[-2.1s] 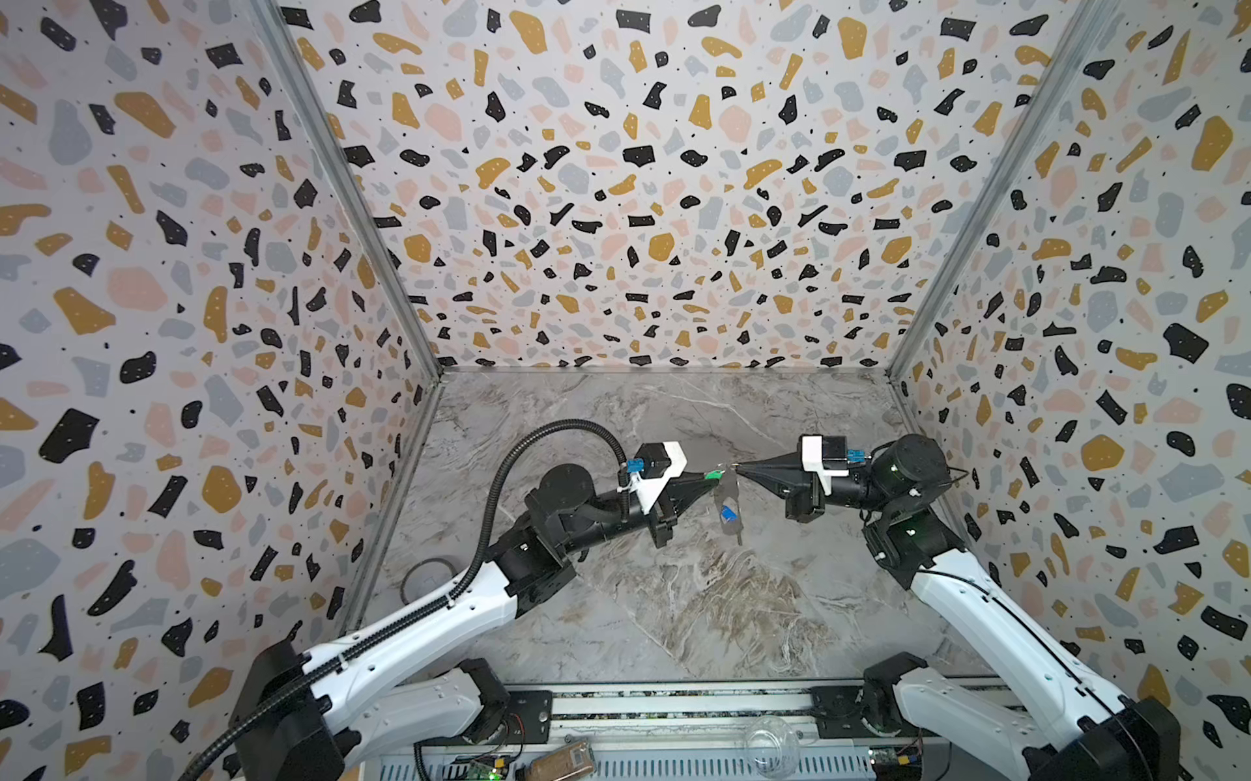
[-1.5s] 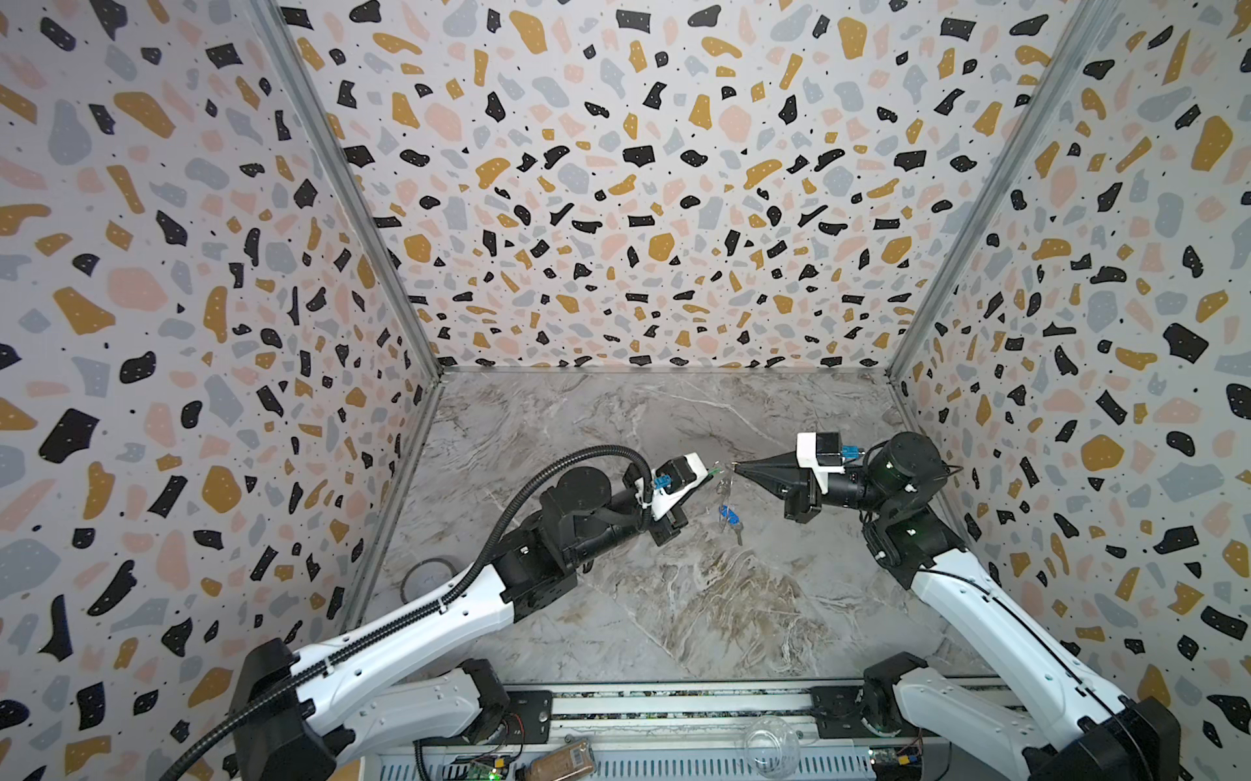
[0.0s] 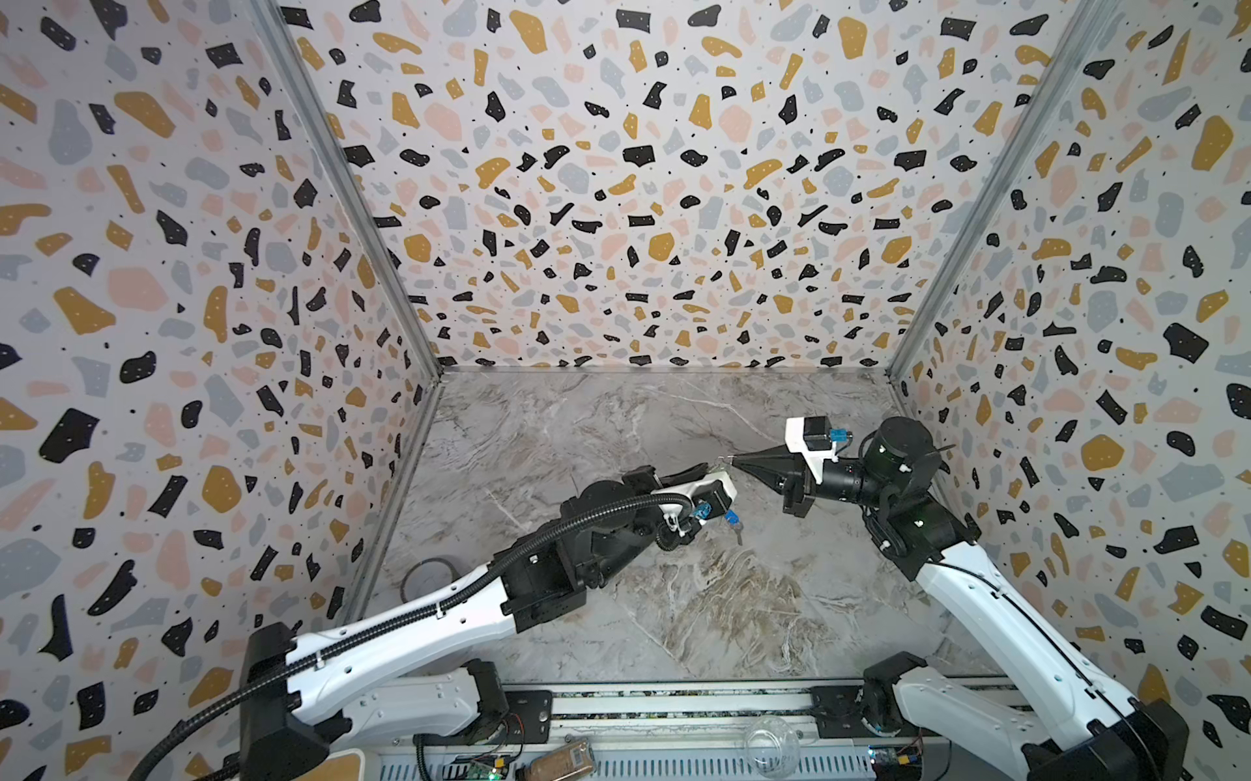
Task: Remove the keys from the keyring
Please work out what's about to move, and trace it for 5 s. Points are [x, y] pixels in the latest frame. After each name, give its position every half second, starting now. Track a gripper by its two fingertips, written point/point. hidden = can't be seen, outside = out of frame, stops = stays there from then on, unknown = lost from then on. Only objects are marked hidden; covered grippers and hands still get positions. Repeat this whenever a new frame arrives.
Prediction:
green-capped key: hidden hidden hidden hidden hidden [723, 469] [723, 471] [726, 485] stops

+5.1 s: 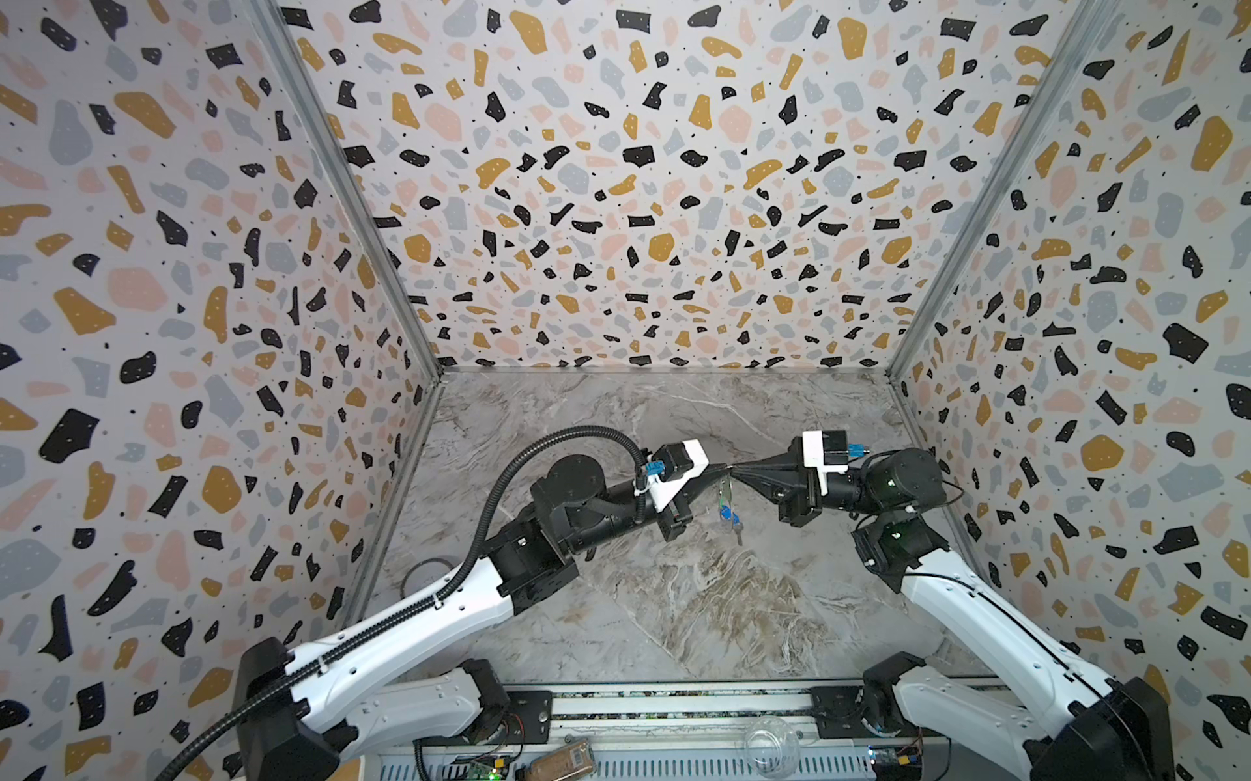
robot's right gripper: [731, 470]/[731, 468] [749, 451]/[757, 430] [743, 472]/[746, 460] [738, 483]/[739, 475] [737, 483]/[738, 477] [737, 485]/[737, 481] [734, 493]/[734, 493] [738, 488]/[738, 488] [738, 487]/[738, 486] [736, 488]/[736, 487] [741, 467]/[747, 446]

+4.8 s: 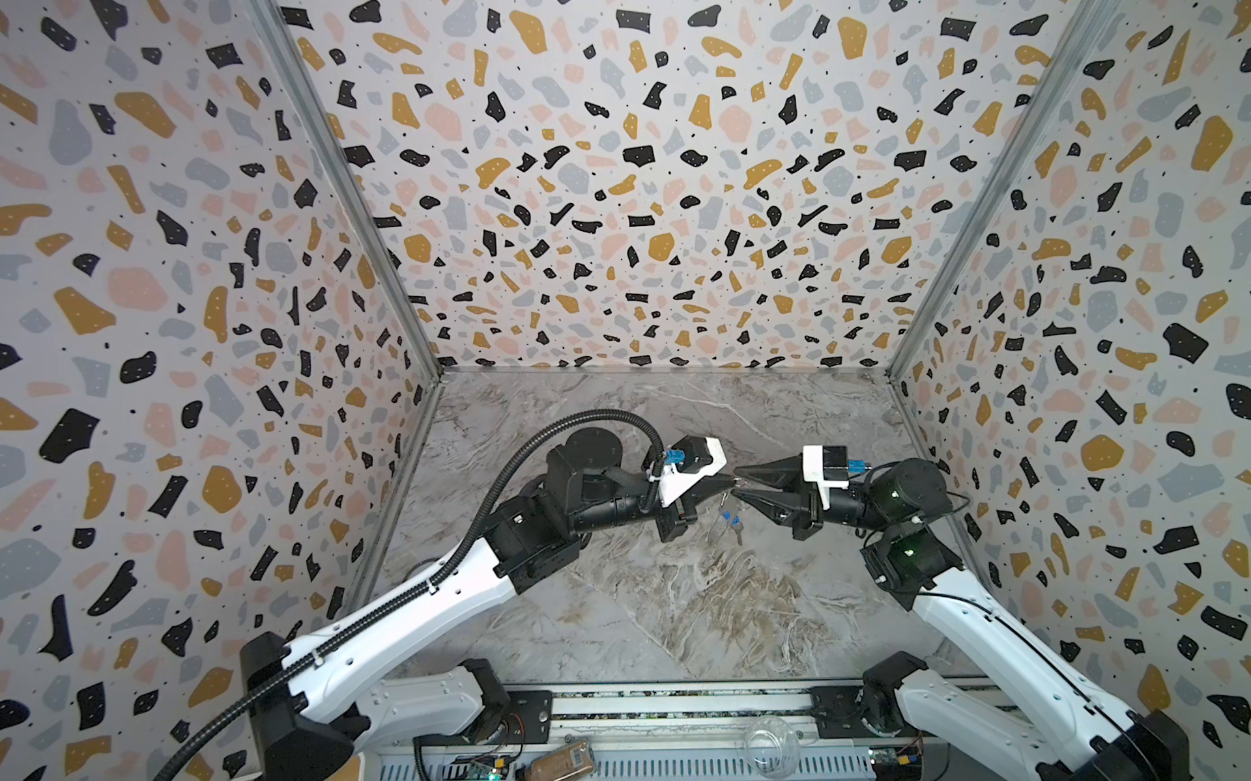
robot's left gripper: [733, 482]/[733, 482] [731, 466]/[731, 466] [727, 478]/[727, 478] [727, 480]/[727, 481] [725, 473]/[727, 482] [681, 441]/[697, 474] [695, 465]/[713, 498] [705, 471]/[719, 496] [713, 480]/[716, 484] [724, 483]/[725, 484] [697, 458]/[713, 484]

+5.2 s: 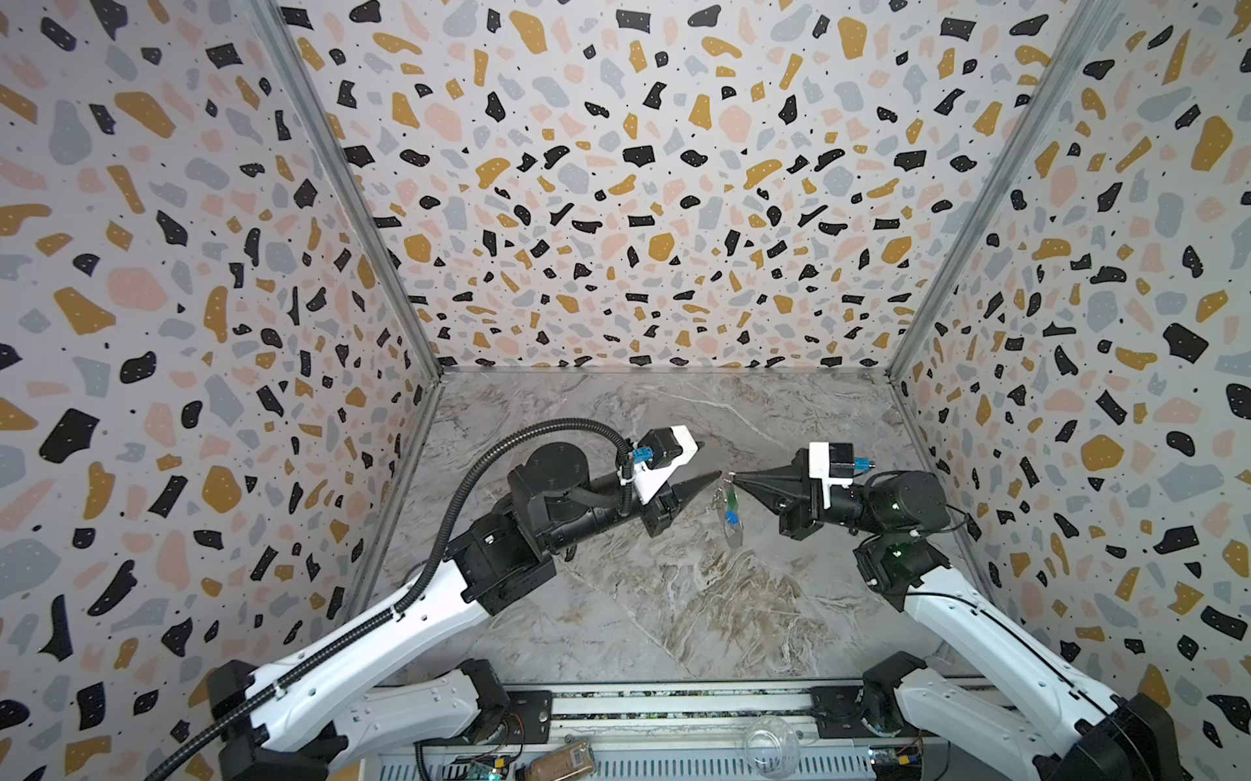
robot's left gripper: [703, 446]/[718, 472] [726, 465]/[733, 481] [731, 477]/[731, 477] [734, 457]/[734, 458] [737, 479]/[737, 479] [732, 478]/[732, 481] [697, 458]/[706, 484] [722, 468]/[729, 486] [726, 468]/[732, 486] [730, 480]/[730, 480] [728, 461]/[728, 461]
robot's right gripper: [736, 475]/[736, 475] [737, 476]/[737, 476] [737, 476]/[737, 476] [758, 464]/[763, 445] [736, 481]/[738, 470] [735, 480]/[735, 480] [732, 484]/[732, 484] [735, 479]/[735, 479] [737, 478]/[737, 478] [737, 481]/[738, 473] [749, 470]/[755, 454]

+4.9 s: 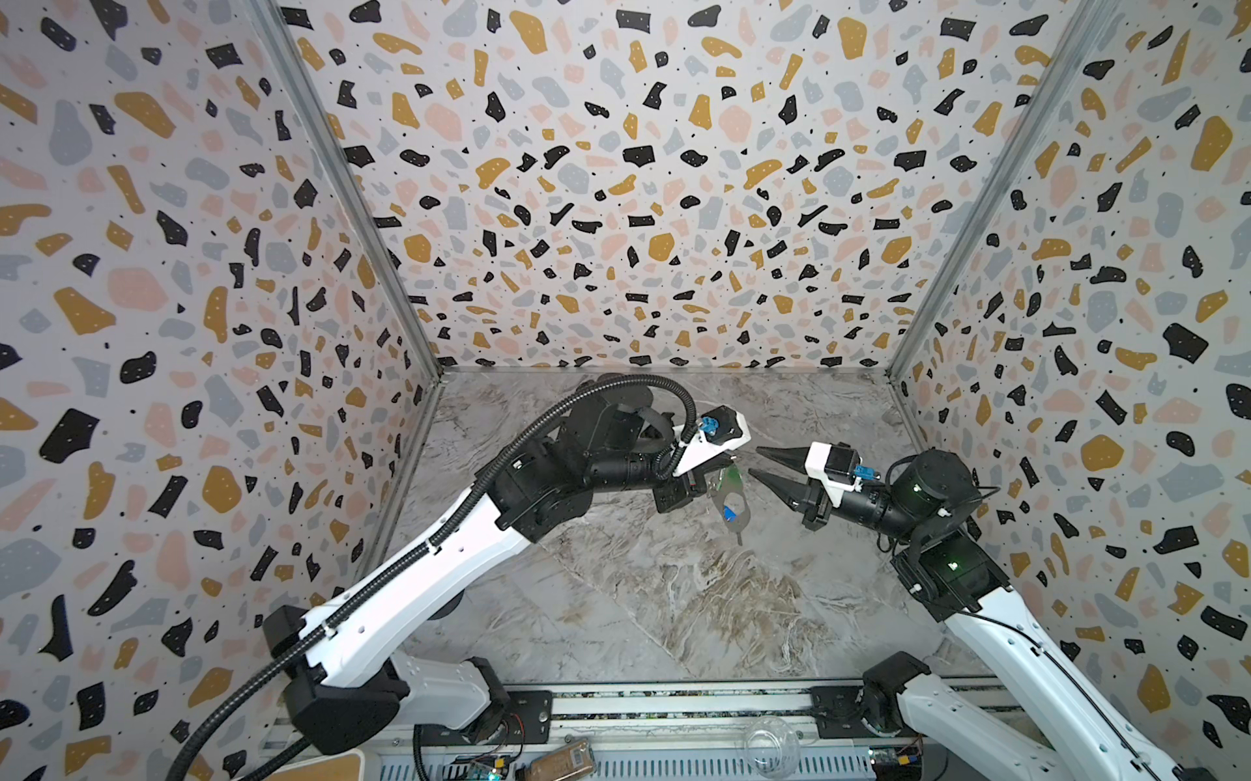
green-capped key: [731, 482] [725, 492] [721, 494] [718, 494] [715, 494] [716, 495] [721, 498] [717, 492] [719, 488] [719, 486] [734, 520]
robot's left gripper: [730, 462]/[730, 462] [723, 476]/[723, 476] [721, 479]/[721, 479] [721, 477]/[721, 478] [722, 478]/[722, 478] [721, 471]/[723, 484] [688, 454]/[703, 488] [696, 468]/[716, 499] [701, 466]/[724, 495] [699, 463]/[719, 483] [709, 467]/[726, 484]
robot's right gripper: [749, 469]/[756, 451] [733, 478]/[737, 467] [728, 478]/[731, 468] [726, 476]/[727, 474] [726, 476]/[727, 472] [726, 477]/[726, 477] [727, 478]/[727, 477] [730, 473]/[730, 473] stops

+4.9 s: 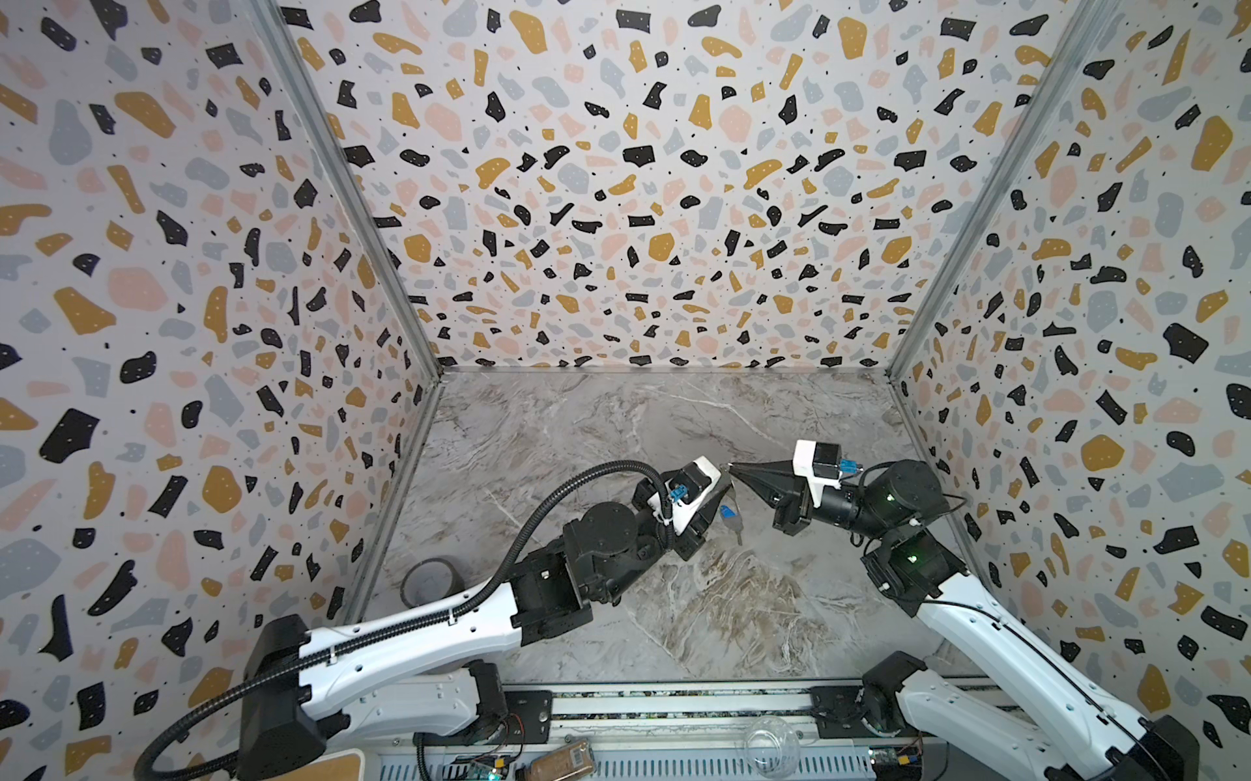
green-capped key: [723, 486] [762, 611] stops
large grey metal keyring: [727, 498] [727, 496] [741, 484] [760, 492] [788, 505] [806, 522] [798, 518] [788, 519] stops
robot's left gripper: [706, 466]/[726, 486] [707, 473]/[713, 479] [697, 467]/[712, 481] [660, 454]/[679, 470] [660, 465]/[678, 479] [655, 472]/[673, 485] [646, 467]/[666, 479] [582, 440]/[625, 452] [467, 484]/[516, 472] [462, 511]/[511, 501] [469, 493]/[518, 484]
robot's right gripper: [732, 466]/[732, 466] [733, 464]/[733, 464] [749, 453]/[749, 453] [771, 469]/[771, 469] [809, 487]/[809, 487] [804, 487]/[804, 487] [779, 476]/[779, 476] [768, 462]/[805, 447] [822, 508]/[870, 509] [825, 480]/[873, 479] [802, 488]/[848, 484]

